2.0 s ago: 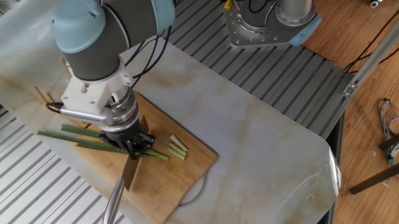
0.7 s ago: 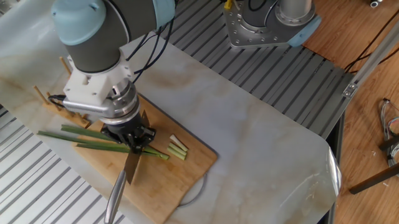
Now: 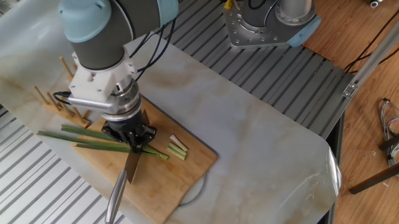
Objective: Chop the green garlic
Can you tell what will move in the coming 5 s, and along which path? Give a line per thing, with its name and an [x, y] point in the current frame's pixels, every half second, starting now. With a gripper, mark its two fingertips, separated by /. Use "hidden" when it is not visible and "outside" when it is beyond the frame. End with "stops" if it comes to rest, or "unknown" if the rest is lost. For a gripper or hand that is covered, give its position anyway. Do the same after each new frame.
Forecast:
steel kitchen knife: [130, 164] [130, 164] [130, 163] [130, 163] [130, 162] [134, 158] [137, 152] [136, 155] stops
gripper: [139, 146]/[139, 146] [139, 145]/[139, 145] [140, 143]/[140, 143] [141, 141]/[140, 140] [142, 139]/[141, 139] [144, 134]/[144, 134] [146, 135]/[145, 135] [144, 141]/[143, 141] [143, 142]/[143, 142] [144, 142]/[144, 142] [145, 139]/[144, 139]

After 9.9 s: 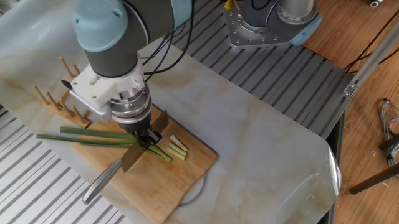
steel kitchen knife: [129, 156] [131, 155] [133, 154] [136, 154] [137, 159] [136, 159] [133, 156] [133, 156] [134, 158] [137, 162] [143, 168]
thick green garlic stalk: [115, 136] [115, 136] [116, 136] [116, 136] [116, 136] [114, 136] [105, 134] [102, 133] stops
long thin green garlic stalk: [100, 141] [100, 141] [100, 141] [100, 141] [100, 141] [99, 141] [92, 141] stops
short green garlic stalk: [125, 146] [126, 146] [127, 146] [129, 147] [131, 150] [128, 149] [112, 147] [105, 146] stops
dark green garlic segments: [160, 153] [161, 153] [162, 152] [164, 152] [165, 155] [164, 155] [164, 154] [163, 154] [163, 154] [166, 156] [175, 161]
gripper: [144, 143]/[144, 143] [146, 142]/[146, 142] [149, 140]/[149, 139] [151, 143]/[150, 143] [148, 150]/[148, 149] [144, 150]/[144, 150] [144, 143]/[144, 143] [146, 142]/[145, 142] [147, 144]/[147, 143] [151, 148]/[151, 147] [157, 152]/[156, 152]

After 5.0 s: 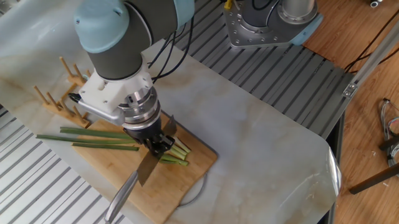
steel kitchen knife: [143, 168] [143, 167] [143, 163] [143, 159] [142, 156] [133, 155] [124, 153] [117, 152] [118, 153] [122, 151] [122, 153]
gripper: [157, 152]/[156, 152] [156, 152]/[155, 152] [159, 150]/[159, 150] [163, 145]/[162, 145] [152, 137]/[151, 137] [139, 132]/[138, 132] [132, 129]/[131, 128] [124, 133]/[124, 133] [127, 133]/[127, 133] stops

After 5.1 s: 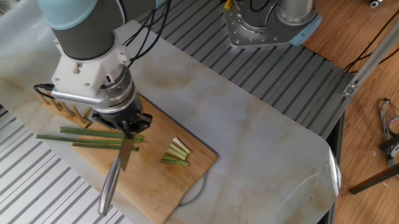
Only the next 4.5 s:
steel kitchen knife: [122, 153] [113, 151] [101, 149] [96, 151] [95, 154] [96, 155] [98, 156] [98, 157] stops
gripper: [132, 134]/[131, 134] [135, 132]/[134, 132] [115, 129]/[114, 129] [104, 136]/[104, 136] [104, 138]/[104, 138] [105, 140]/[104, 140] [106, 140]/[105, 140] [106, 141]/[106, 141] [108, 143]/[108, 143] [108, 144]/[108, 144]

